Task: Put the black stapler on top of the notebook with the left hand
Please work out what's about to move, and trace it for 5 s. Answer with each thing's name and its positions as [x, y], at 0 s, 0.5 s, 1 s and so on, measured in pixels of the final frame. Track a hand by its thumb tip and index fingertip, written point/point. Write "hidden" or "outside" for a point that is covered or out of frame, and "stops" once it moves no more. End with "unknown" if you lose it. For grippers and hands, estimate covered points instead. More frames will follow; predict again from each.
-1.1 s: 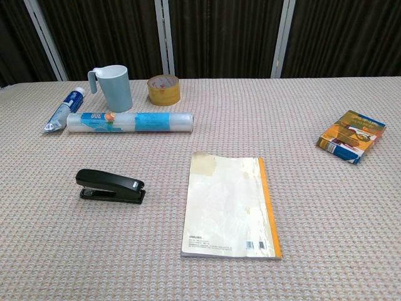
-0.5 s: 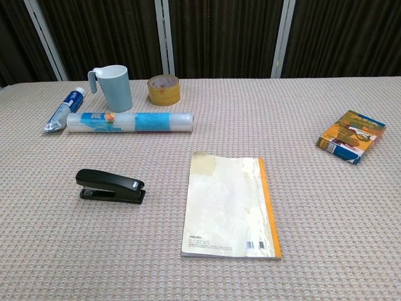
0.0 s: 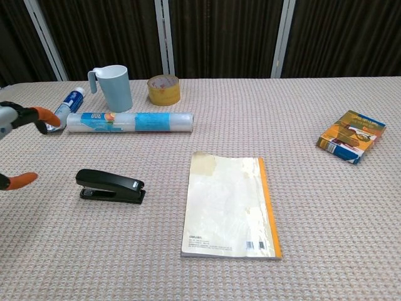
black stapler: [111, 186] [111, 186] [111, 186] [111, 186] [116, 184] [154, 174] [208, 175] [229, 179] [239, 180] stops
left robot hand: [37, 176]/[59, 124] [79, 191]/[100, 148] [95, 200]/[112, 164] [117, 203]/[126, 176] [127, 196]/[129, 175] [163, 186]/[164, 165] [217, 188]/[218, 167] [238, 191]/[239, 171] [248, 191]/[249, 172] [246, 192]/[250, 169] [233, 185]/[250, 140]

